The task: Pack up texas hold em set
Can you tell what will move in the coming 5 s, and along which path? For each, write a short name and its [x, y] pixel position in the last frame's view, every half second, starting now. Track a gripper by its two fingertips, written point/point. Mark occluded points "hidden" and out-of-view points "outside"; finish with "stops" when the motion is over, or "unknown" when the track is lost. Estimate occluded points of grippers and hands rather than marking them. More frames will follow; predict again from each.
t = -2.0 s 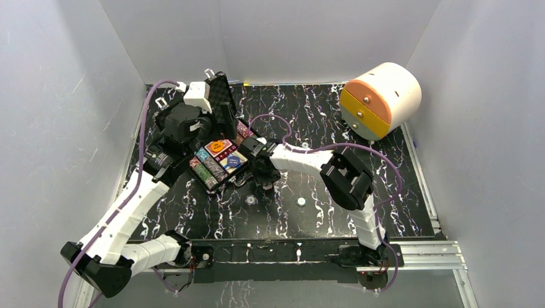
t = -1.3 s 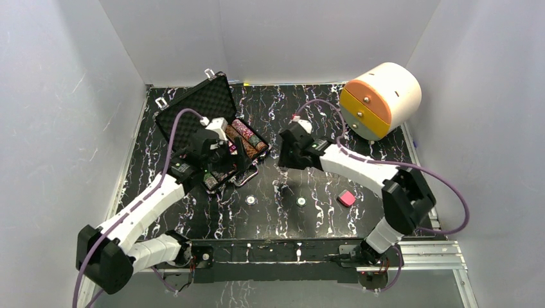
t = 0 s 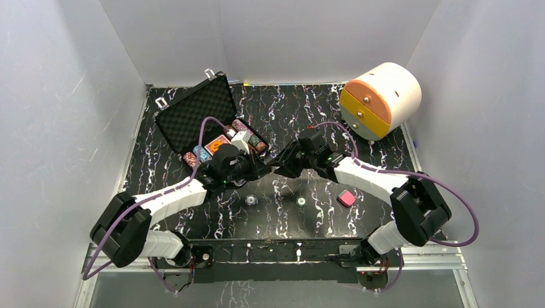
robot's left gripper: [270, 168]/[270, 168] [263, 144]/[263, 144] [254, 135]/[254, 135] [249, 132]/[249, 132] [250, 132]/[250, 132] [254, 135]/[254, 135] [253, 131]/[253, 131] [252, 129]/[252, 129] [251, 134]/[252, 135] stops
robot's right gripper: [268, 164]/[275, 171] [285, 146]/[300, 159] [295, 156]/[311, 167] stops

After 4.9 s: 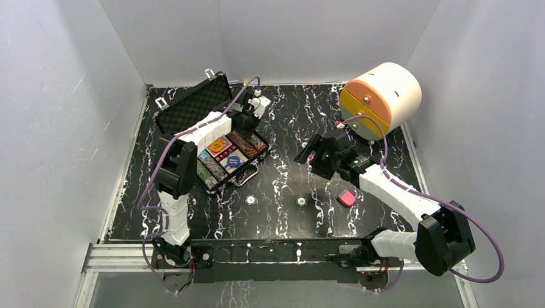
red poker chip: [315, 159] [315, 159] [315, 159] [315, 159] [315, 159] [317, 159] [318, 162] [306, 158] [299, 157] [299, 158] [286, 152]
robot's left gripper: [252, 132]/[252, 132] [252, 134]/[252, 134] [249, 118]/[253, 120] [227, 125]/[250, 131] [237, 142]/[256, 144] [244, 144]/[261, 145] [246, 145]/[263, 145] [253, 155]/[268, 155] [279, 162]/[291, 163] [291, 159]/[299, 160] [297, 156]/[297, 156]
robot's right gripper: [295, 159]/[312, 170] [296, 159]/[312, 170] [299, 151]/[317, 160] [305, 157]/[327, 159] [305, 162]/[324, 159] [312, 157]/[321, 155] [313, 160]/[323, 159] [299, 153]/[307, 157] [299, 152]/[304, 160] stops

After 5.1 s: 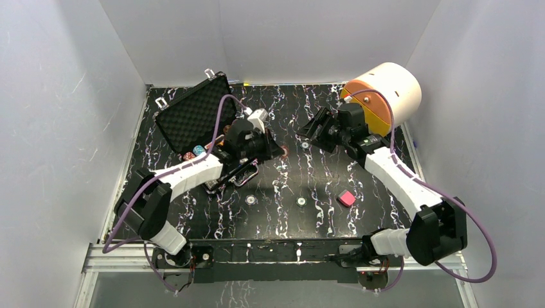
red poker chip: [284, 151] [273, 150] [266, 147] [265, 145] [266, 146] [265, 146] stops
robot's left gripper: [284, 151]/[284, 151] [268, 147]/[268, 148] [265, 142]/[265, 142] [264, 139]/[264, 139] [267, 143]/[267, 143] [263, 141]/[263, 141] [263, 142]/[265, 143] [264, 140]/[265, 141] [264, 141]/[264, 141] [261, 144]/[263, 145] [264, 133]/[265, 134]
robot's right gripper: [298, 131]/[311, 141] [306, 138]/[323, 146] [305, 142]/[321, 150] stops

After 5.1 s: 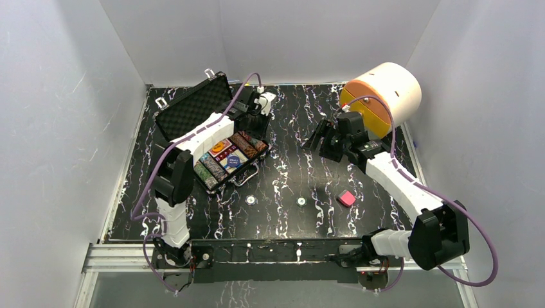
blue poker chip: hidden hidden [305, 145] [304, 145] [304, 145] [304, 145] [302, 145] [302, 145] [303, 145] [301, 160] [297, 172]
robot's left gripper: [263, 133]/[266, 135] [259, 140]/[262, 141] [234, 132]/[256, 137] [234, 138]/[256, 142] [235, 139]/[257, 142] [235, 139]/[257, 142] [235, 140]/[257, 143] [236, 142]/[258, 145] [239, 147]/[260, 149] [264, 165]/[278, 165] [279, 180]/[291, 178]
robot's right gripper: [304, 145]/[320, 153] [302, 145]/[319, 150] [300, 143]/[319, 145] [299, 143]/[317, 143] [299, 143]/[313, 143] [296, 143]/[312, 143] [298, 144]/[309, 144] [297, 144]/[310, 144] [299, 144]/[308, 144] [297, 167]/[307, 168] [291, 171]/[299, 175]

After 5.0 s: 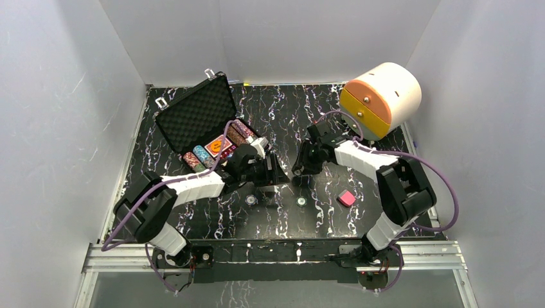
blue poker chip: [297, 172] [293, 175] [288, 172] [264, 150] hidden hidden hidden hidden hidden hidden hidden
robot's left gripper: [277, 180]/[288, 179] [283, 178]/[291, 177] [286, 177]/[287, 176] [282, 174]/[282, 174] [256, 133]/[256, 133] [253, 139]/[253, 139] [257, 137]/[257, 137] [258, 139]/[258, 139] stops
robot's right gripper: [293, 169]/[302, 172] [286, 173]/[293, 179] [284, 173]/[290, 179] [281, 161]/[295, 171] [286, 148]/[301, 156] [289, 154]/[303, 161] stops

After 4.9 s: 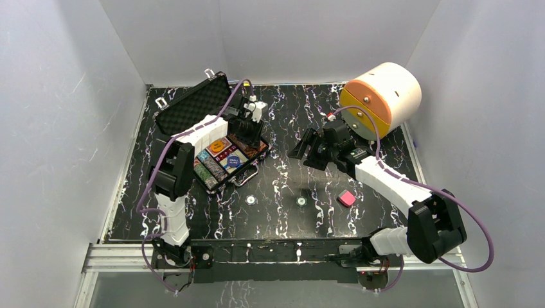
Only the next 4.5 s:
green poker chip: [301, 202] [301, 202] [301, 202] [301, 202] [301, 202] [301, 202] [302, 201] [302, 201] [301, 199] [288, 188]
robot's left gripper: [257, 141]/[260, 143] [257, 140]/[257, 140] [257, 140]/[257, 140] [257, 136]/[259, 136] [249, 123]/[256, 126] [220, 116]/[244, 123] [223, 142]/[244, 144] [224, 146]/[245, 146] [238, 168]/[255, 169] [260, 192]/[269, 192]
robot's right gripper: [289, 154]/[304, 162] [289, 155]/[304, 163] [289, 155]/[304, 163] [289, 156]/[305, 163] [294, 162]/[311, 167] [292, 189]/[314, 188] [294, 201]/[313, 199] [299, 201]/[309, 200] [294, 193]/[304, 194] [280, 182]/[290, 186]

